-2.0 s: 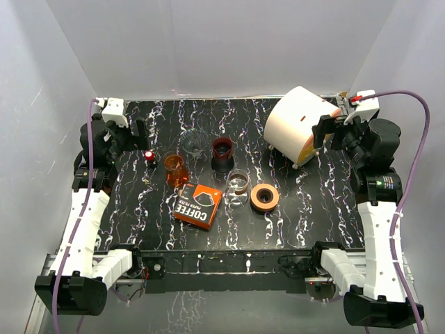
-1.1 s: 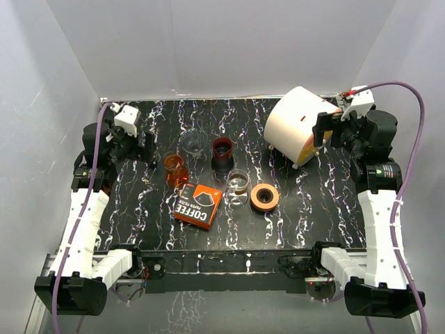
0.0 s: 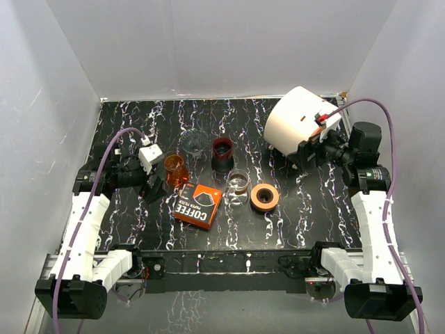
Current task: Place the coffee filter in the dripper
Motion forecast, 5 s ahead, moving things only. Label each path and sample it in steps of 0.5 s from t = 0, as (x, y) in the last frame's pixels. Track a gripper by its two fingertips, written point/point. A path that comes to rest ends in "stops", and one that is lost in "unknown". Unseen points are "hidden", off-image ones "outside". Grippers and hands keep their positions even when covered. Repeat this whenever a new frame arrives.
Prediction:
clear glass carafe: (237, 188) (237, 188) (237, 188) (232, 190) (229, 190) (229, 192) (228, 202) stops
robot's left gripper: (155, 173)/(168, 192) (154, 165)/(169, 182) (151, 160)/(168, 176) stops
robot's right gripper: (288, 154)/(309, 138) (276, 173)/(290, 152) (248, 192)/(252, 168) (236, 202)/(238, 178) (230, 195)/(232, 171) (227, 196)/(228, 176) (228, 208)/(228, 189) (229, 210)/(230, 185) (246, 194)/(254, 169) (260, 195)/(271, 178) (266, 199)/(275, 186)

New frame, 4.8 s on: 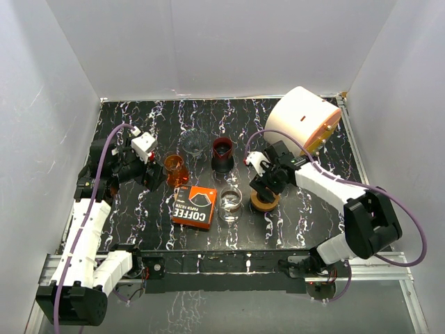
light wooden ring: (264, 197) (264, 197) (264, 197) (263, 194) (259, 183) (249, 182) (234, 196) stops
robot's right gripper: (265, 199)/(275, 184) (266, 198)/(274, 188) (267, 193)/(271, 187) (267, 191)/(271, 185) (263, 179)/(267, 174) (247, 174)/(250, 168) (233, 190)/(234, 183) (232, 188)/(234, 181) (231, 190)/(233, 183) (229, 193)/(234, 178) (241, 175)/(248, 158)

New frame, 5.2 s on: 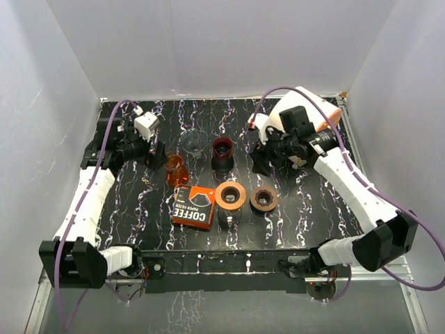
smoky ribbed glass dripper: (194, 141) (194, 141) (194, 141) (194, 141) (195, 141) (197, 141) (193, 139) (189, 136) (189, 132) (189, 121) (205, 146)
robot's left gripper: (150, 145)/(169, 159) (161, 134)/(177, 140) (179, 136)/(187, 139) (184, 138)/(187, 139) (186, 135)/(187, 135) (187, 134)/(188, 134) (183, 133)/(184, 133) (178, 132)/(179, 132) (178, 128)/(179, 128) (176, 112)/(177, 112) (194, 130)/(195, 130)
robot's right gripper: (252, 170)/(262, 155) (261, 173)/(273, 158) (261, 172)/(274, 156) (262, 173)/(274, 158) (261, 173)/(274, 158) (261, 173)/(274, 158) (261, 174)/(274, 159) (261, 174)/(273, 159) (261, 174)/(273, 158) (259, 163)/(271, 145) (259, 165)/(267, 144)

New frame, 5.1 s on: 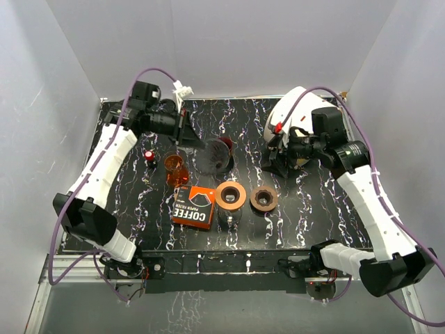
smoky ribbed glass dripper: (211, 157) (224, 183) (227, 187) (229, 186) (229, 189) stops
robot's left gripper: (204, 146)/(205, 146) (221, 171)/(221, 171) (223, 174)/(223, 174) (225, 173)/(226, 173) (226, 174)/(227, 175) stops
robot's right gripper: (261, 167)/(268, 145) (265, 175)/(270, 151) (257, 186)/(257, 164) (245, 199)/(242, 180) (242, 208)/(238, 193) (238, 202)/(236, 194) (237, 201)/(236, 195) (236, 201)/(235, 195) stops

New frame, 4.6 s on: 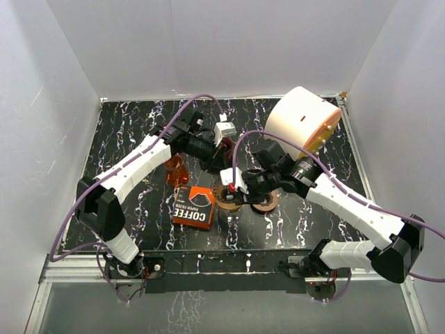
robot's left gripper: (227, 176)/(227, 177) (227, 177)/(227, 178) (225, 176)/(226, 178) (224, 165)/(230, 175) (217, 156)/(226, 170) (189, 144)/(203, 159) (173, 163)/(188, 176) (173, 191)/(184, 203) (173, 200)/(182, 212) (175, 202)/(182, 212) (179, 206)/(182, 210)
robot's right gripper: (235, 203)/(234, 197) (235, 205)/(234, 197) (240, 204)/(238, 188) (242, 203)/(239, 182) (252, 187)/(254, 165) (263, 176)/(272, 157) (267, 174)/(280, 159) stops

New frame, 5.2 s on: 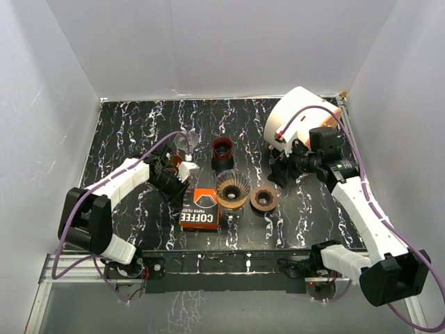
orange coffee filter box: (199, 209) (202, 208) (204, 207) (204, 207) (204, 207) (204, 207) (205, 208) (208, 208) stops
clear glass carafe: (232, 205) (234, 205) (237, 205) (238, 205) (238, 205) (238, 205) (238, 205) (240, 206) stops
light wooden ring: (232, 196) (234, 196) (237, 196) (238, 196) (238, 196) (238, 196) (239, 196) (241, 196) stops
smoky ribbed glass dripper: (232, 187) (235, 187) (238, 187) (239, 188) (239, 188) (239, 188) (240, 188) (242, 188) stops
robot's left gripper: (180, 207)/(182, 210) (183, 204)/(187, 208) (187, 203)/(188, 204) (186, 202)/(187, 203) (182, 199)/(183, 201) (183, 203)/(189, 212) (187, 207)/(192, 213) (191, 209)/(192, 210) (192, 207)/(193, 207) (195, 204)/(196, 206) (197, 203)/(198, 203)

